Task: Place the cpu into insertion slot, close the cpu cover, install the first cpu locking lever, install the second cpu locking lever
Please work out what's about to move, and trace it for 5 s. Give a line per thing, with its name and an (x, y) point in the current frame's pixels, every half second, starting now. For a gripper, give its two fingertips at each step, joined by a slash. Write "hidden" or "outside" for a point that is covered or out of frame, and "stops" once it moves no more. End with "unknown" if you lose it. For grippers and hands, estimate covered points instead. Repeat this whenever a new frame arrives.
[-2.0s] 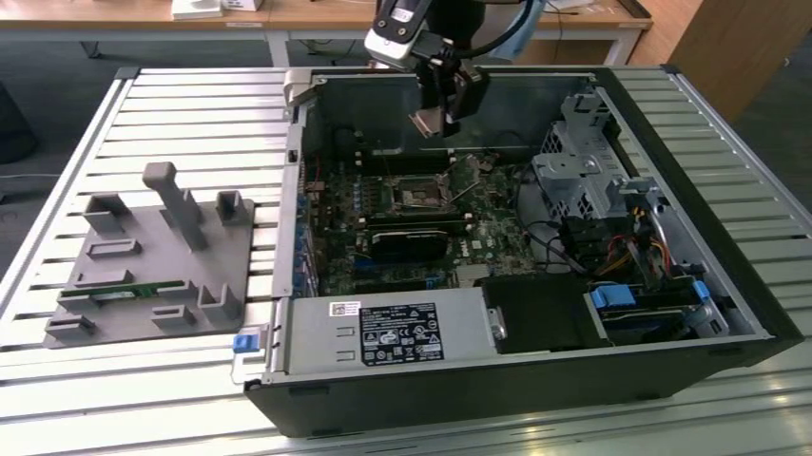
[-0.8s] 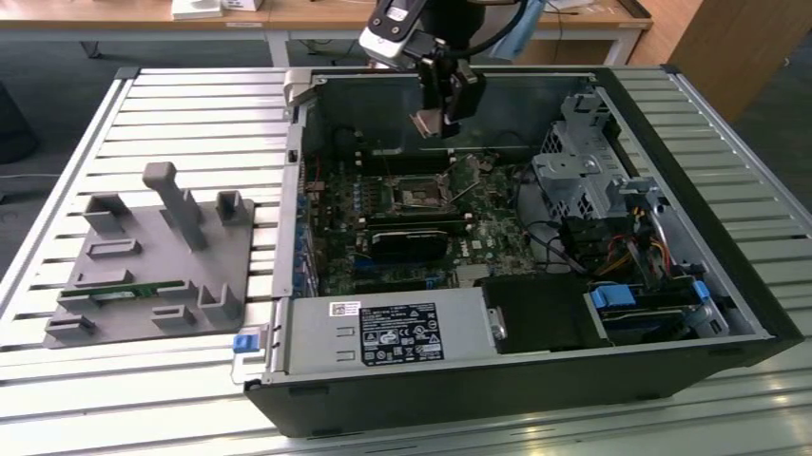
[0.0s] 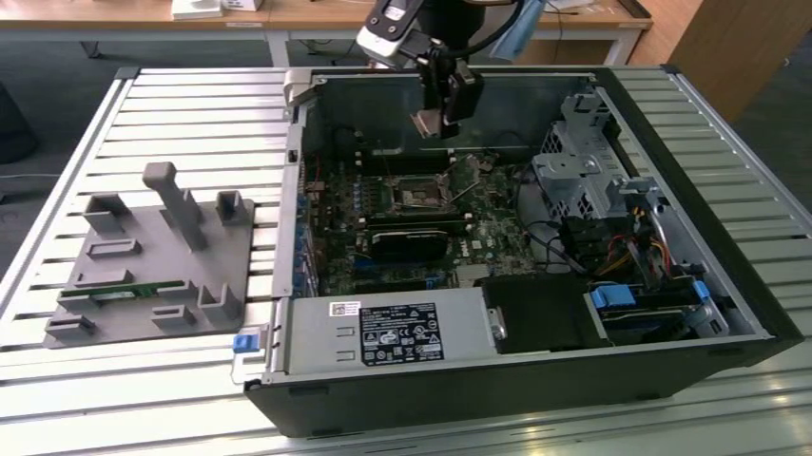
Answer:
silver CPU chip: (434, 122) (434, 123) (433, 124) (433, 126) (433, 127) (432, 129) (432, 131) (432, 133) (431, 136) stops
gripper: (445, 145)/(432, 122) (445, 146)/(432, 122) (445, 147)/(433, 123) (444, 148)/(434, 124) (443, 151)/(434, 127) (442, 153)/(433, 129) (442, 155)/(433, 131) (442, 157)/(433, 133) (442, 159)/(433, 135) stops

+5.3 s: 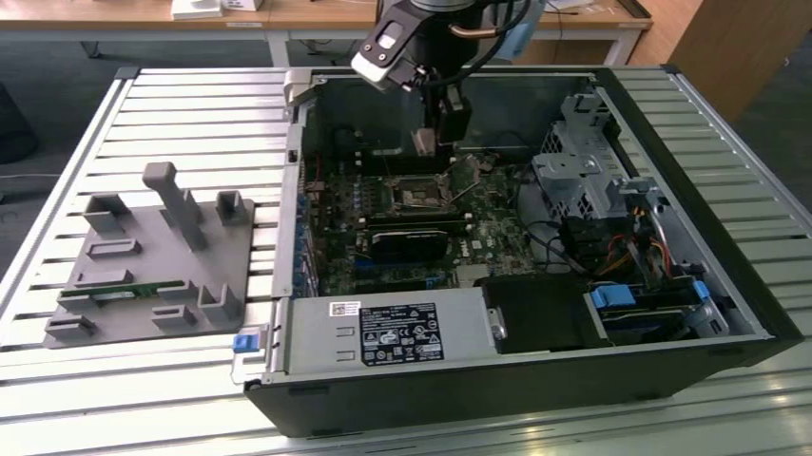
silver CPU chip: (430, 142) (429, 144) (429, 147) (429, 151) (428, 153) (428, 155) (428, 157) (428, 160) stops
gripper: (441, 164)/(432, 140) (440, 167)/(433, 143) (439, 170)/(432, 146) (438, 173)/(432, 149) (438, 176)/(431, 152) (437, 178)/(431, 155) (437, 180)/(431, 157) (437, 182)/(430, 159) stops

